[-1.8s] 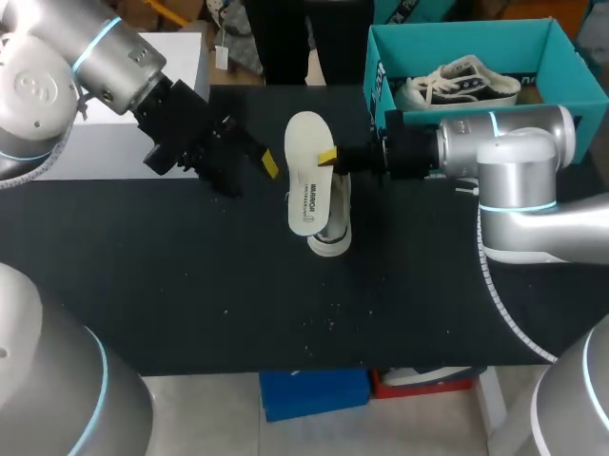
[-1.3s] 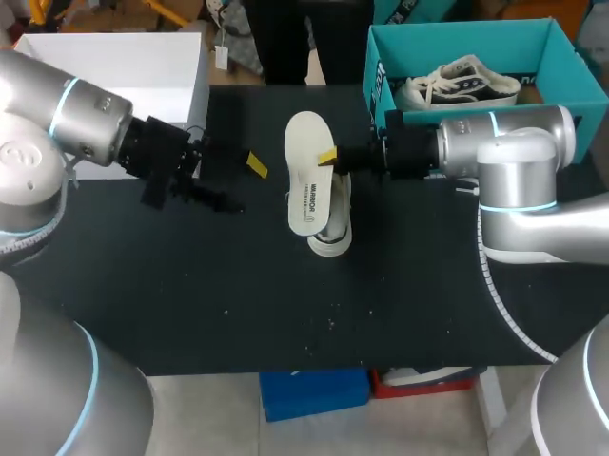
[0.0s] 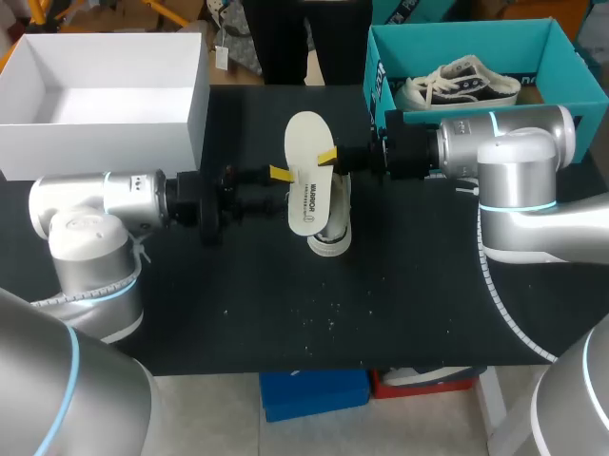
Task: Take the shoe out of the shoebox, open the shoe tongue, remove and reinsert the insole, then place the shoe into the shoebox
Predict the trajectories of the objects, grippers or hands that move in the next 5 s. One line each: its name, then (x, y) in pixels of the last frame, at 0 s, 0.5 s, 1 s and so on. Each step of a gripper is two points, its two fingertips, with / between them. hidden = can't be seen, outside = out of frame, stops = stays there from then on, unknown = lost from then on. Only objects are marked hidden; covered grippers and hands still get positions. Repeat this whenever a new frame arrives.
white insole: (309, 174) (309, 173) (310, 172) (308, 181) (290, 216) (280, 229) (277, 243) (281, 255) (288, 256) (303, 243) (318, 234)
robot's left gripper: (291, 180)/(293, 204) (301, 169)/(300, 181) (309, 171)/(309, 176) (311, 178)/(311, 180) (288, 208)/(288, 210) (277, 229)/(276, 231) (274, 241)/(273, 243) (284, 257)/(283, 259) (289, 255)/(287, 256) (304, 243)/(303, 244) (319, 236)/(317, 237)
robot's right gripper: (316, 162)/(316, 163) (316, 162)/(316, 163) (316, 162)/(317, 163) (318, 156)/(322, 167) (345, 160)/(362, 185) (369, 169)/(388, 193) (380, 170)/(399, 198) (411, 192)/(434, 222) (432, 202)/(455, 233) stops

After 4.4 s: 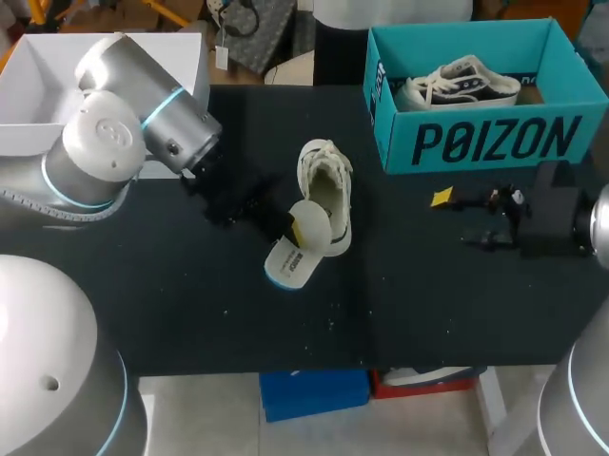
white insole: (300, 245) (317, 237) (322, 223) (326, 209) (326, 207) (325, 211) (325, 210) (324, 207) (326, 198) stops
robot's left gripper: (300, 245)/(299, 247) (317, 238)/(315, 240) (321, 231)/(319, 232) (329, 214)/(327, 215) (336, 206)/(321, 216) (331, 211)/(317, 223) (316, 231)/(308, 237) (311, 230)/(310, 231) (315, 217)/(314, 218) (322, 210)/(321, 211) (323, 216)/(322, 217)

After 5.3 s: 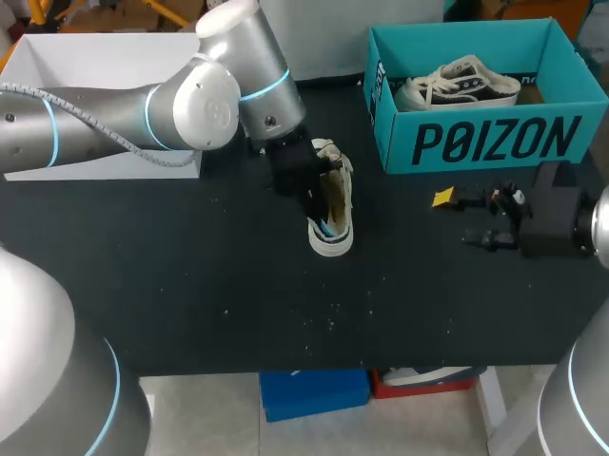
robot's left gripper: (328, 222)/(326, 223) (342, 208)/(317, 217) (334, 203)/(317, 207) (325, 221)/(325, 221) (331, 236)/(331, 236) (343, 212)/(343, 212) (327, 159)/(327, 159) (319, 164)/(319, 164) (323, 188)/(323, 188) (328, 172)/(328, 172) (314, 168)/(296, 172)

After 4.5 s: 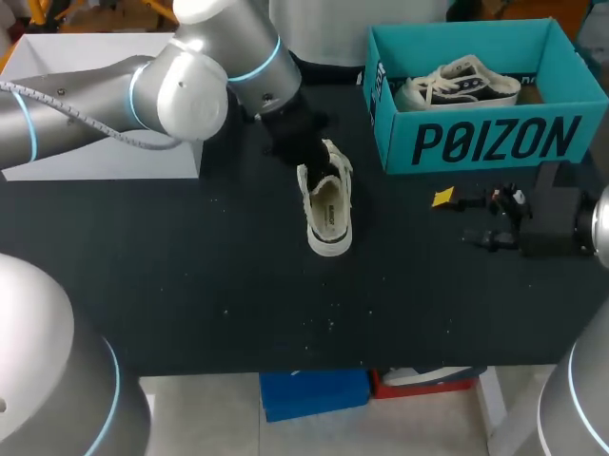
white insole: (327, 199) (327, 199) (327, 199) (327, 199) (327, 199) (332, 190) (333, 137) (274, 87) (184, 62) hidden hidden
canvas sneaker with white laces: (325, 198) (325, 198) (325, 198) (325, 198) (325, 198) (331, 189) (332, 134) (272, 85) (181, 59) (132, 54) (117, 55)
robot's left gripper: (328, 172)/(328, 172) (314, 168)/(296, 172) (320, 177)/(303, 178) (316, 193)/(300, 194) (311, 200)/(303, 200) (316, 189)/(315, 189) (316, 139)/(315, 139) (269, 89)/(268, 90) (165, 56)/(165, 57) (127, 71)/(126, 72) (127, 73)/(126, 74)

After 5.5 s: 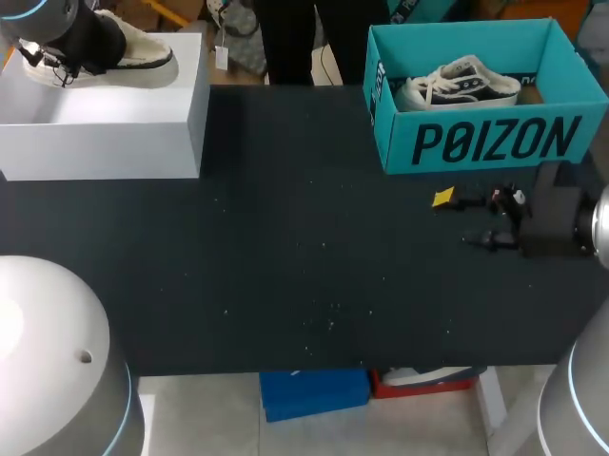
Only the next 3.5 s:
canvas sneaker with white laces: (101, 56) (88, 73) (92, 93) (99, 111) (105, 129) stops
robot's left gripper: (104, 66)/(104, 67) (91, 83)/(90, 84) (96, 102)/(95, 103) (103, 120)/(102, 120) (107, 110)/(101, 124) (106, 75)/(95, 108) (111, 82)/(107, 120) (106, 119)/(115, 150)

